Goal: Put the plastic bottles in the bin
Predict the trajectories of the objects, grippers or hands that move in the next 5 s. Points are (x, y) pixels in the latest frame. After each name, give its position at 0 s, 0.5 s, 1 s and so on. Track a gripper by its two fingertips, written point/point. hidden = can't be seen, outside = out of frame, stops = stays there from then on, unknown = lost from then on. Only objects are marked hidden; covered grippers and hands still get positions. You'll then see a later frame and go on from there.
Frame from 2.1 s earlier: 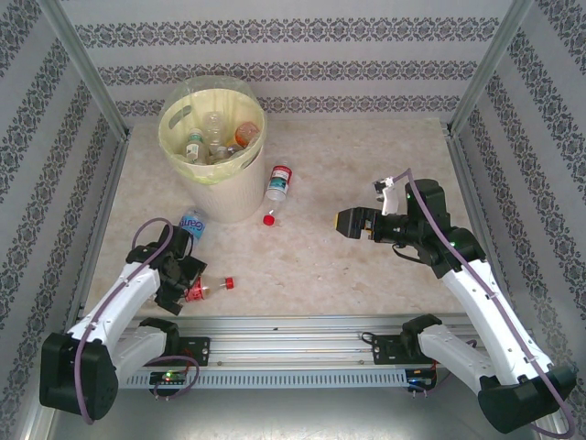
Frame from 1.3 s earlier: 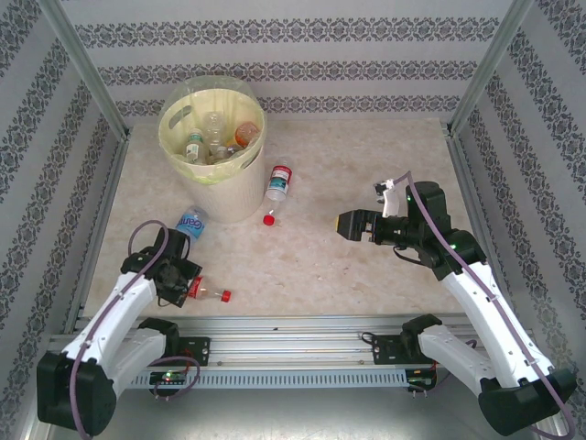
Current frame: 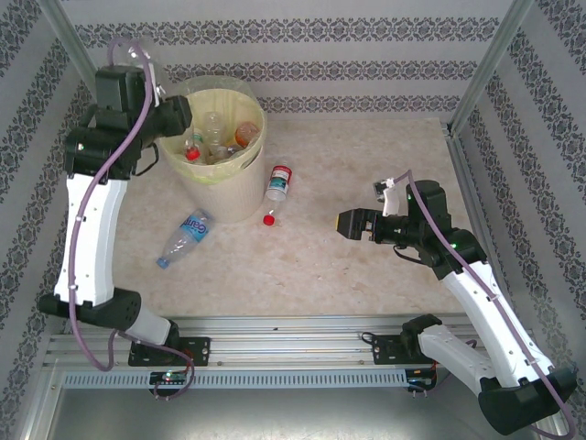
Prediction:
clear cola bottle with red label: (163, 96) (183, 91) (193, 113) (200, 130) (205, 136) stops
robot's left gripper: (158, 111)/(181, 108) (182, 99)/(202, 98) (183, 120)/(203, 116) (181, 133)/(210, 126) (170, 126)/(208, 119) (166, 173)/(205, 176) (174, 223)/(209, 224) (173, 231)/(207, 230) (170, 235)/(203, 231) (172, 242)/(201, 236) (172, 250)/(200, 241)

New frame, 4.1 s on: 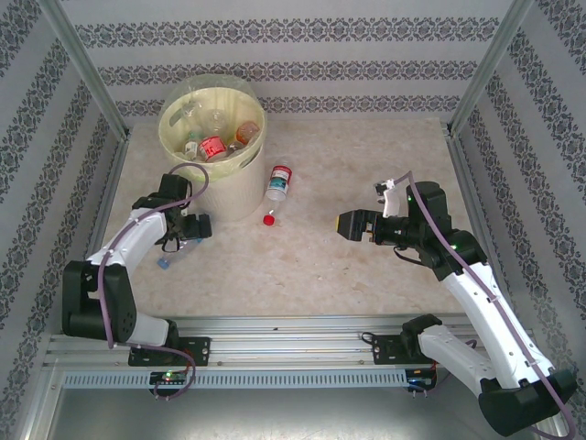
water bottle with blue label and cap: (186, 238) (186, 235) (186, 232) (183, 230) (175, 224) (160, 194) (147, 132) (161, 95) (181, 108) (181, 123) (181, 124)
robot's left gripper: (170, 236)/(203, 232) (173, 244)/(200, 238) (172, 251)/(200, 242) (171, 249)/(197, 240) (171, 243)/(192, 235) (153, 227)/(177, 216) (135, 154)/(161, 143) (156, 110)/(181, 101) (176, 133)/(200, 124) (172, 130)/(205, 115) (165, 125)/(204, 115)

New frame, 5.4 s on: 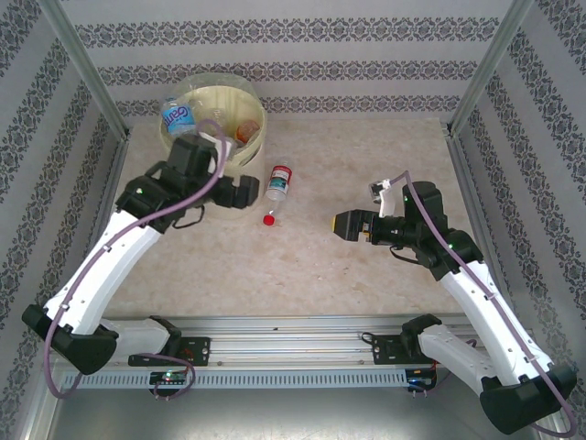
bottle with red and teal label: (277, 191) (277, 191) (277, 191) (277, 191) (278, 191) (281, 189) (293, 175) (308, 134) (273, 119) (238, 104) (224, 116)
robot's left gripper: (216, 175)/(252, 184) (252, 196)/(284, 207) (268, 193)/(293, 200) (266, 188)/(289, 194) (264, 191)/(286, 196) (268, 193)/(284, 197) (283, 181)/(301, 185) (300, 130)/(320, 134) (249, 104)/(272, 106) (218, 103)/(242, 105) (211, 120)/(233, 123)
robot's right gripper: (331, 223)/(353, 226) (334, 221)/(356, 224) (340, 226)/(365, 229) stops

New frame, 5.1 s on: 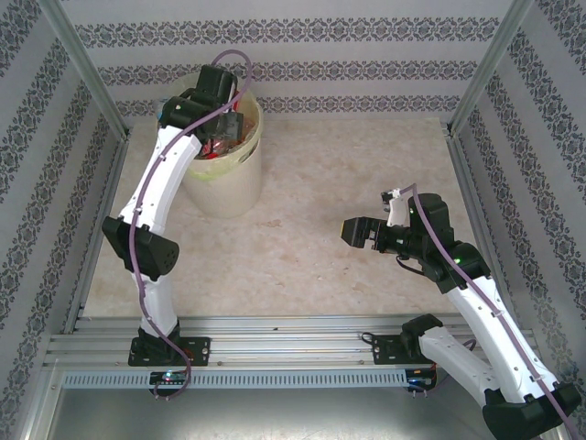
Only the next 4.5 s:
robot's left gripper: (208, 123)/(231, 126) (199, 120)/(233, 124) (196, 115)/(235, 119) (188, 177)/(225, 183) (178, 227)/(213, 228) (165, 232)/(200, 229) (161, 221)/(194, 217) (169, 210)/(201, 208) (172, 208)/(203, 208) (174, 207)/(206, 207)
robot's right gripper: (341, 228)/(366, 232) (341, 227)/(366, 231) (340, 226)/(365, 229) (351, 211)/(380, 212) (370, 213)/(403, 216) (383, 219)/(417, 222) (384, 207)/(416, 209) (381, 200)/(412, 201) (380, 199)/(412, 200) (378, 204)/(409, 204)

